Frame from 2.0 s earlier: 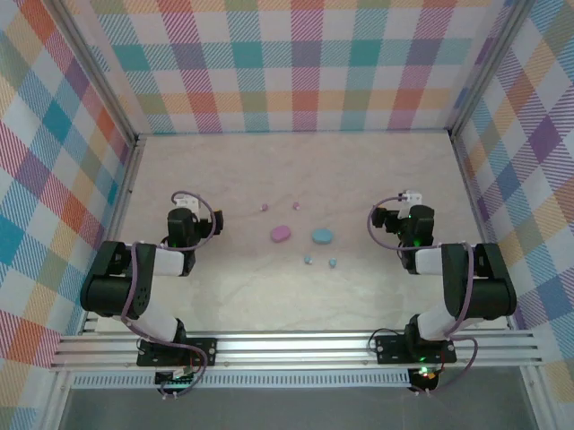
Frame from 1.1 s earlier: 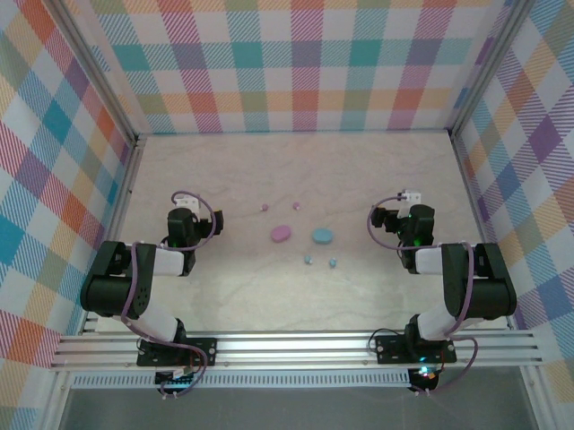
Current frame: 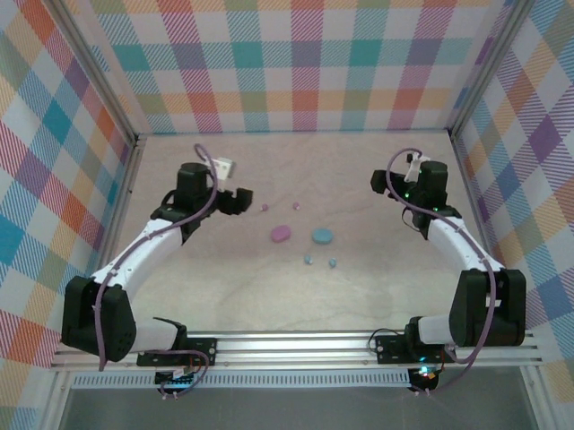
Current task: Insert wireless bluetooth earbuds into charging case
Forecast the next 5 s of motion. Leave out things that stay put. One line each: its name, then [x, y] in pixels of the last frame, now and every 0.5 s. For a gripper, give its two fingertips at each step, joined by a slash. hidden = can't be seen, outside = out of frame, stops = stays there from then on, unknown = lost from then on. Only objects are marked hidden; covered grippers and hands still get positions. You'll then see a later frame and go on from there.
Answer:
pink earbud charging case: [281, 234] [282, 233] [287, 229] [288, 221] [290, 213] [295, 197] [299, 189] [297, 189] stops
robot's left gripper: [226, 183]/[250, 193] [276, 231]/[288, 245] [276, 229]/[286, 242] [280, 231]/[287, 240] [281, 218]/[287, 224] [289, 205]/[293, 207] [293, 198]/[296, 199] [291, 198]/[295, 199] [292, 198]/[294, 198] [292, 203]/[294, 203] [292, 207]/[294, 207]
robot's right gripper: [380, 173]/[407, 179] [324, 211]/[347, 213] [323, 218]/[346, 221] [323, 217]/[346, 222] [316, 204]/[333, 209] [303, 193]/[309, 199] [298, 189]/[300, 190] [298, 186]/[298, 187] [298, 185]/[297, 187] [296, 188]/[295, 189] [293, 189]/[293, 189]

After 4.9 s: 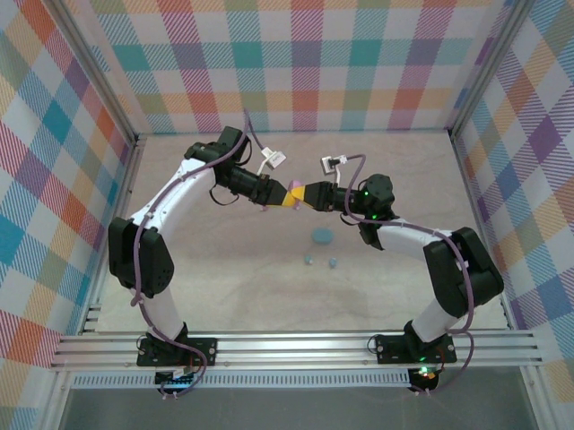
pink earbud charging case: [295, 192] [294, 194] [299, 194] [298, 191] [298, 190] [299, 187] [303, 186] [300, 192] [296, 199] [291, 208] [291, 210]
robot's left gripper: [293, 206]/[295, 206] [290, 208]/[297, 211] [282, 193]/[290, 194] [290, 191]/[296, 191] [291, 190]/[296, 190] [294, 192]/[299, 192] [297, 192]/[298, 192] [297, 195]/[299, 195] [275, 204]/[292, 231] [282, 190]/[299, 221] [290, 195]/[302, 219]
robot's right gripper: [293, 188]/[293, 189] [293, 190]/[294, 192] [300, 189]/[301, 191] [299, 184]/[299, 186] [299, 183]/[299, 185] [300, 181]/[300, 184] [302, 179]/[301, 185] [299, 183]/[299, 187] [291, 187]/[294, 191] [283, 202]/[286, 206] [285, 205]/[288, 209]

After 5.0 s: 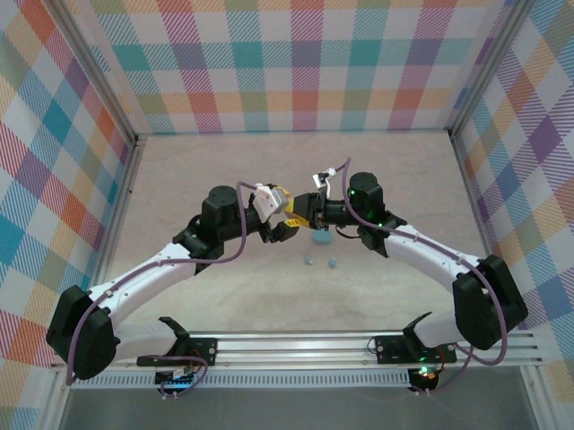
pink earbud charging case: [291, 210] [292, 210] [292, 210] [291, 210] [291, 210] [298, 199] [298, 194] [300, 194] stops
robot's left gripper: [290, 195]/[302, 219] [296, 202]/[302, 217] [293, 205]/[298, 222] [295, 201]/[299, 219] [292, 195]/[299, 222] [270, 175]/[288, 186] [292, 194]/[301, 193] [295, 197]/[301, 196] [301, 202]/[303, 201] stops
robot's right gripper: [285, 205]/[288, 209] [287, 204]/[292, 211] [298, 196]/[300, 203] [294, 202]/[295, 211] [292, 202]/[291, 207] [303, 191]/[302, 194] [302, 186]/[301, 189] [304, 186]/[304, 190] stops

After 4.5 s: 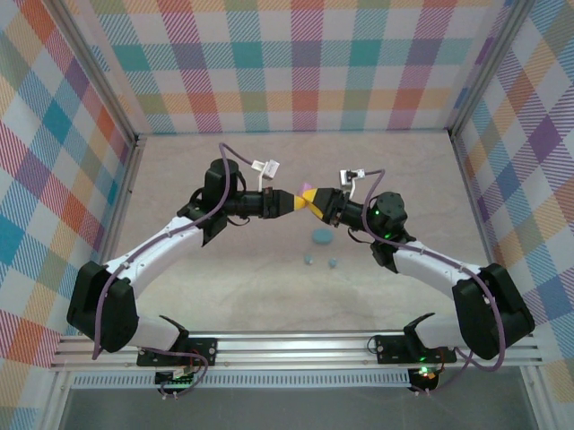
pink earbud charging case: [305, 195] [305, 195] [304, 195] [304, 195] [302, 195] [300, 196] [298, 197] [296, 198] [289, 203] [278, 216] [274, 225]
robot's left gripper: [301, 203]/[303, 203] [299, 202]/[301, 203] [299, 203]/[302, 203] [298, 202]/[301, 202] [292, 197]/[296, 197] [286, 195]/[293, 195] [288, 197]/[293, 198] [288, 201]/[290, 201] [280, 198]/[282, 199] [269, 210]/[271, 213] [267, 217]/[268, 221]
robot's right gripper: [307, 190]/[307, 195] [305, 189]/[304, 192] [307, 191]/[306, 193] [308, 191]/[307, 193] [309, 191]/[308, 193] [308, 193]/[307, 196] [307, 194]/[306, 196] [306, 195]/[305, 197] [320, 196]/[326, 196] [304, 207]/[312, 204] [294, 221]/[301, 215]

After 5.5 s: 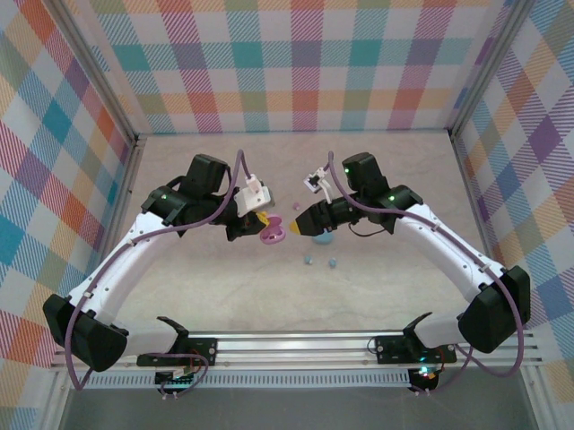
pink earbud charging case: [272, 230] [269, 243] [267, 282] [278, 302] [286, 305] [286, 305] [286, 305] [287, 278] [285, 241] [276, 236] hidden
robot's left gripper: [267, 219]/[268, 224] [268, 224]/[268, 230] [270, 227]/[271, 231] [249, 237]/[258, 246] [225, 252]/[239, 256] [221, 259]/[236, 260] [219, 263]/[235, 264] [220, 263]/[237, 264] [243, 231]/[256, 235] [271, 218]/[274, 219] [241, 225]/[257, 222]
robot's right gripper: [291, 226]/[298, 220] [288, 228]/[294, 222] [277, 234]/[283, 226] [293, 252]/[303, 246] [285, 280]/[299, 272] [271, 307]/[290, 296] [279, 305]/[299, 296] [282, 298]/[290, 294] [287, 242]/[292, 239] [277, 233]/[281, 229] [290, 225]/[298, 225]

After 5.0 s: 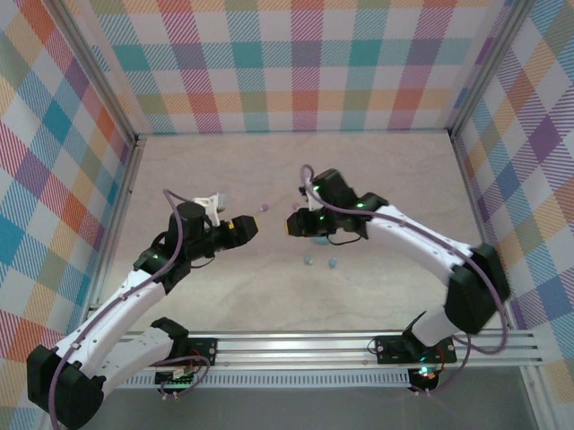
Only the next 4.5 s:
pink earbud charging case: hidden [282, 257] [282, 259] [282, 259] hidden [283, 261] [292, 268] hidden hidden [302, 239]
robot's left gripper: [241, 226]/[257, 223] [229, 258]/[248, 255] [259, 253]/[278, 259] [279, 248]/[291, 261] [277, 256]/[285, 265] [284, 239]/[290, 248] [287, 233]/[297, 246] [282, 261]/[300, 268] [283, 267]/[295, 272] [296, 252]/[305, 259]
robot's right gripper: [290, 227]/[298, 226] [274, 258]/[289, 258] [299, 228]/[318, 233] [317, 238]/[335, 242] [318, 236]/[335, 240] [312, 232]/[324, 242] [316, 236]/[330, 247] [338, 246]/[353, 258] [338, 247]/[354, 259] [327, 229]/[337, 240]

